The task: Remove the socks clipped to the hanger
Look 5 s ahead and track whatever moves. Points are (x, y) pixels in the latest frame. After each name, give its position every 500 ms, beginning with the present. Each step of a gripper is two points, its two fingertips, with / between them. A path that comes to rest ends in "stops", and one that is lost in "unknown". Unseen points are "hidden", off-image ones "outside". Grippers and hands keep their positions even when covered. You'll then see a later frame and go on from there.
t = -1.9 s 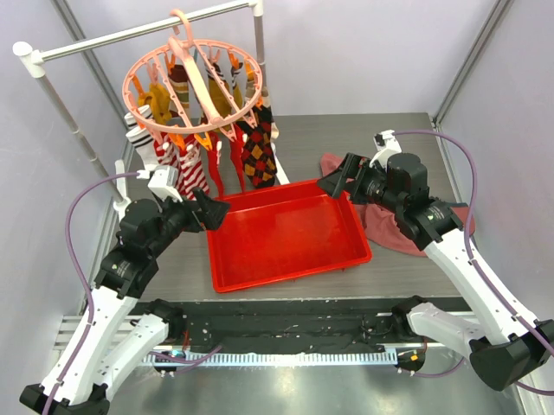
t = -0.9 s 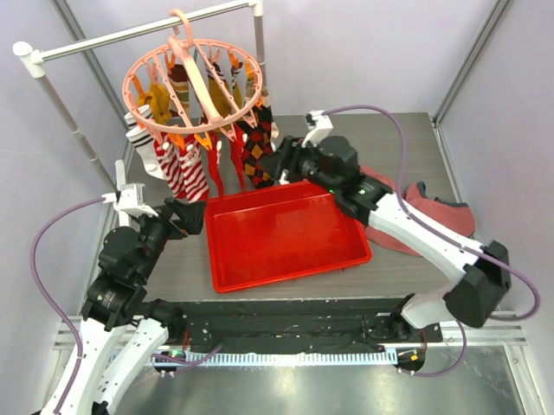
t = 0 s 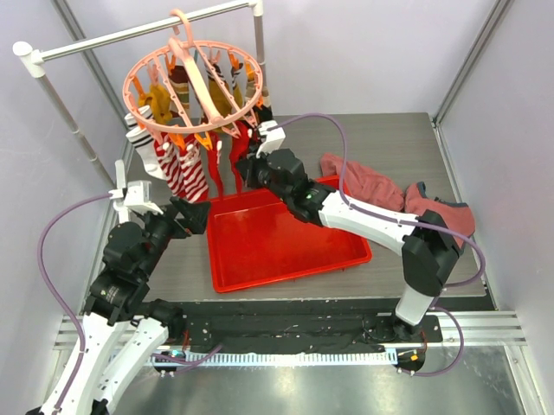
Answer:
red Christmas sock: (239, 156) (229, 169) (223, 170) (222, 171) (224, 175) (227, 177) (228, 177) (233, 185) (241, 220) (252, 250) (254, 252)
red Christmas sock: (215, 164) (216, 164) (215, 164) (210, 164) (205, 164) stops
red and white striped sock: (193, 169) (195, 170) (193, 169) (189, 169) (185, 168) stops
red and white striped sock: (171, 166) (171, 167) (171, 166) (168, 165) (164, 163) stops
robot's left gripper: (181, 203)/(209, 200) (209, 199)/(234, 201) (218, 191)/(242, 194) (229, 187)/(229, 187) (231, 192)/(231, 192) (236, 197)/(236, 197) (238, 197)/(238, 198) (238, 198)/(238, 198) (240, 204)/(240, 204) (242, 224)/(256, 221) (192, 190)/(219, 183)
robot's right gripper: (237, 164)/(237, 164) (231, 160)/(231, 160) (226, 168)/(226, 168) (223, 173)/(227, 172) (218, 151)/(241, 144) (216, 154)/(235, 140) (206, 149)/(225, 133) (215, 138)/(220, 134) stops

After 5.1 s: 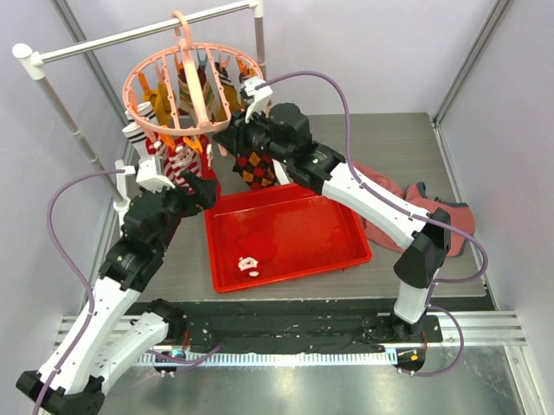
red Christmas sock: (207, 167) (210, 169) (222, 172) (231, 170) (233, 169) (234, 170) (231, 171) (227, 177) (222, 185) (220, 186) (218, 189)
red and white striped sock: (185, 169) (188, 171) (198, 172) (202, 173) (202, 175) (199, 172) stops
red and white striped sock: (164, 165) (164, 166) (174, 169) (182, 171) (183, 173) (182, 170) stops
white sock with black stripes: (143, 150) (144, 151) (149, 155) (151, 156) (151, 158) (151, 157) hidden hidden hidden (154, 158) (150, 156)
robot's left gripper: (188, 187)/(216, 180) (208, 173)/(213, 172) (219, 174)/(220, 174) (227, 165)/(227, 165) (230, 163)/(231, 162) (216, 165)/(235, 160) (198, 147)/(220, 137) (200, 147)/(223, 138) (189, 145)/(213, 135) (189, 138)/(214, 131) (194, 141)/(219, 137)
robot's right gripper: (216, 137)/(221, 133) (220, 139)/(225, 136) (231, 162)/(252, 148) (237, 185)/(256, 166) (223, 190)/(244, 175) (239, 181)/(239, 181) (238, 182)/(238, 182) (234, 193)/(234, 193) (233, 200)/(234, 200) (230, 201)/(230, 201) (228, 204)/(228, 204)

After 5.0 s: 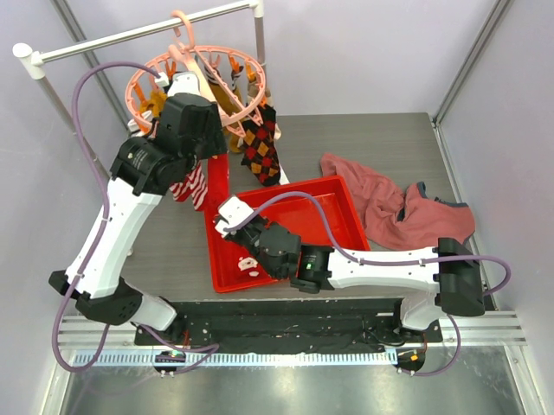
red Christmas sock: (218, 188) (216, 189) (215, 190) (258, 236) (283, 248) stops
red and white striped sock: (197, 176) (194, 176) (194, 176) (203, 176) (205, 176) (209, 171) (206, 173) (196, 171) (192, 171) (196, 172) (212, 174)
red and white striped sock: (179, 170) (177, 170) (176, 170) (185, 172) (186, 175) (189, 169) (189, 172) (173, 168) (168, 167) (170, 167) (181, 170)
robot's left gripper: (194, 141)/(220, 137) (201, 141)/(213, 140) (209, 139)/(213, 138) (213, 140)/(219, 140) (216, 142)/(232, 141) (207, 150)/(233, 149) (187, 169)/(216, 167) (190, 169)/(219, 168) (176, 169)/(205, 167) (197, 165)/(198, 165) (211, 170)/(212, 170)
robot's right gripper: (228, 204)/(228, 204) (227, 205)/(227, 205) (228, 208)/(228, 208) (257, 229)/(259, 228) (264, 240)/(290, 226) (263, 228)/(290, 217) (267, 239)/(294, 227) (265, 242)/(290, 231) (266, 243)/(290, 232) (269, 241)/(291, 230) (248, 219)/(268, 204)

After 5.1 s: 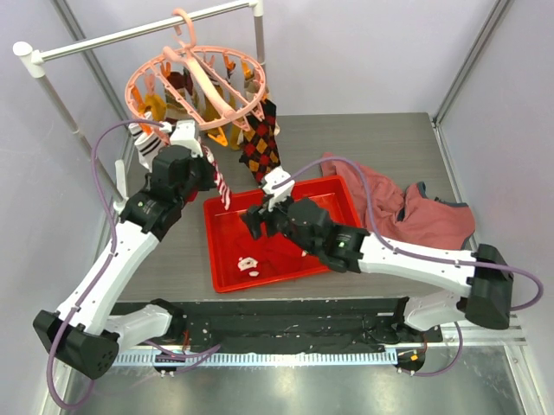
red and white striped sock: (215, 174) (217, 173) (216, 175) (217, 176) (216, 174) (216, 171) (220, 171) (227, 177) (233, 183) (233, 184) (241, 200)
white sock with black stripes: (151, 156) (157, 159) (152, 156) hidden hidden (154, 157) hidden hidden (171, 167) (166, 163) (166, 161)
robot's left gripper: (213, 168)/(213, 168) (219, 164)/(220, 164) (199, 160)/(221, 156) (178, 148)/(204, 142) (172, 149)/(196, 142) (172, 142)/(194, 134) (187, 134)/(188, 133) (190, 134)/(191, 134) (183, 142)/(205, 134) (184, 144)/(206, 136) (198, 138)/(202, 137)
robot's right gripper: (242, 214)/(262, 198) (220, 184)/(228, 179) (223, 181)/(223, 181) (222, 182)/(222, 182) (226, 184)/(226, 184) (227, 183)/(227, 183) (230, 183)/(230, 183) (247, 195)/(247, 195) stops

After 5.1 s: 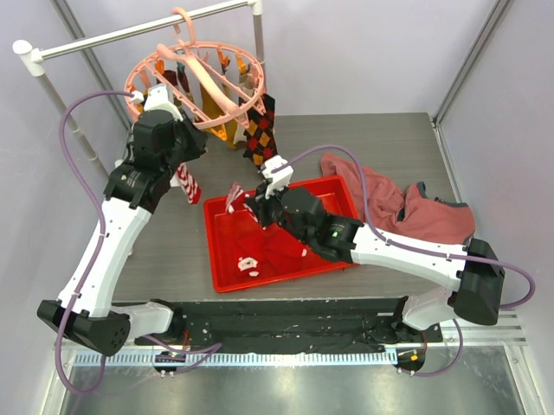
red and white striped sock: (242, 203) (268, 242) (272, 255) stops
red and white striped sock: (185, 171) (188, 169) (191, 174) (189, 169) (195, 169) (201, 169) (208, 173) (209, 176) (208, 175) (205, 173) (202, 171)
robot's left gripper: (198, 136)/(203, 135) (194, 138)/(214, 132) (161, 154)/(189, 146) (174, 163)/(195, 160) (187, 158)/(188, 158) (198, 157)/(198, 157) (197, 159)/(208, 156) (163, 143)/(185, 134) (161, 145)/(184, 136) (156, 143)/(178, 132) (163, 139)/(175, 132)
robot's right gripper: (248, 199)/(248, 199) (276, 237)/(288, 231) (285, 234)/(308, 225) (282, 231)/(305, 222) (273, 224)/(294, 214) (223, 201)/(244, 187) (216, 181)/(216, 181) (216, 181)/(216, 181) (214, 182)/(214, 182) stops

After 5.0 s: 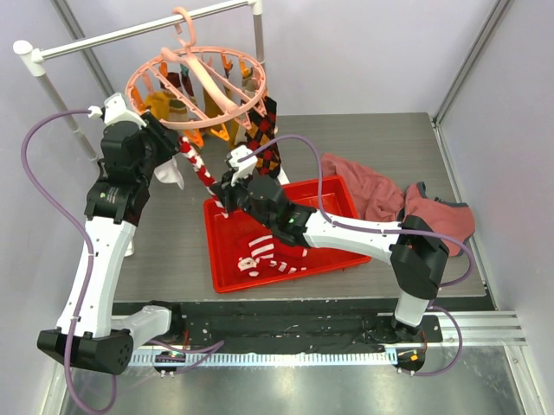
red and white striped sock: (202, 171) (205, 174) (254, 217) (285, 242) stops
white sock with black stripes: (164, 161) (164, 160) (167, 161) (167, 163) (165, 158) (163, 155) (160, 154) (160, 155) (161, 155) (168, 158) (180, 165)
robot's left gripper: (163, 139)/(175, 132) (170, 132)/(172, 131) (174, 133)/(182, 129) (152, 151)/(178, 142) (139, 162)/(166, 154) (144, 155)/(169, 150) (141, 163)/(166, 157) (137, 174)/(162, 165) (150, 163)/(164, 159) (161, 158)/(162, 157) (183, 166)/(183, 166)
robot's right gripper: (213, 186)/(213, 186) (216, 189)/(216, 189) (266, 224)/(269, 223) (291, 231)/(318, 225) (291, 229)/(318, 222) (290, 228)/(317, 220) (290, 225)/(317, 217) (293, 222)/(319, 214) (297, 222)/(323, 212) (294, 220)/(319, 209) (244, 200)/(268, 181)

